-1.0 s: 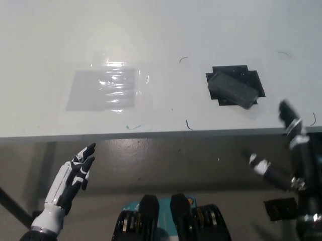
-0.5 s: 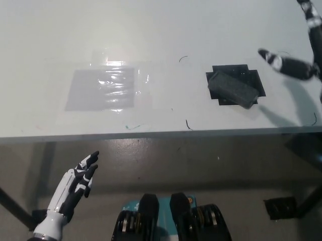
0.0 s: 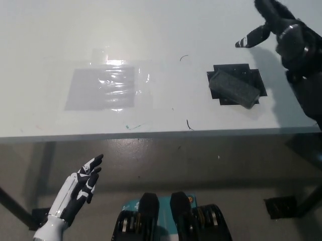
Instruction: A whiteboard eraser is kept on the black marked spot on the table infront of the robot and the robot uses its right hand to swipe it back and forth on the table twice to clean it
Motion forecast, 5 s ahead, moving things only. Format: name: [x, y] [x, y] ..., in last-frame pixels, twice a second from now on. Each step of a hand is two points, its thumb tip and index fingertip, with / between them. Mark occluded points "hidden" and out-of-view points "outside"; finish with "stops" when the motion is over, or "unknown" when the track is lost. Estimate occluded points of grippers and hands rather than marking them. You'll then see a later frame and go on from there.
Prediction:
dark grey whiteboard eraser: [234, 89] [234, 89] [234, 89] [236, 95] [236, 93] [238, 89] [235, 90] [196, 98] [132, 110] [165, 104] [215, 97]
left robot hand: [98, 174]/[103, 155] [98, 185]/[104, 163] [101, 194]/[106, 171] [102, 197]/[106, 174] [104, 198]/[106, 175] [106, 202]/[105, 179] [104, 220]/[104, 197] [106, 228]/[104, 205] [107, 227]/[106, 204] [107, 225]/[106, 202] [107, 224]/[106, 201]
right robot hand: [236, 45]/[255, 0] [225, 95]/[220, 53] [226, 110]/[224, 66] [230, 112]/[238, 72] [231, 105]/[245, 70] [232, 99]/[248, 66] [228, 101]/[245, 64] [189, 110]/[204, 75] [126, 124]/[136, 92] [158, 115]/[169, 76] [207, 106]/[221, 68]

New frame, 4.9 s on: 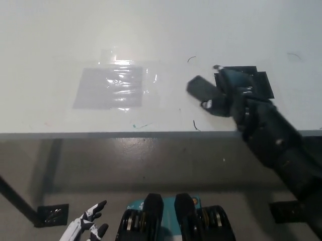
dark grey whiteboard eraser: [210, 96] [237, 100] [256, 102] [260, 102] hidden [287, 87] [238, 88] [225, 89] [225, 90] [224, 92] [224, 94]
left robot hand: [107, 224]/[106, 201] outside outside outside [107, 239]/[107, 216] [108, 235]/[108, 209] [108, 235]/[107, 209] stops
right robot hand: [202, 105]/[215, 67] [228, 109]/[244, 73] [246, 111]/[264, 76] [250, 111]/[267, 75] outside [277, 93]/[293, 78] [230, 95]/[250, 75] [216, 96]/[237, 71] [215, 96]/[238, 67] [220, 84]/[248, 49] [235, 57]/[274, 15]

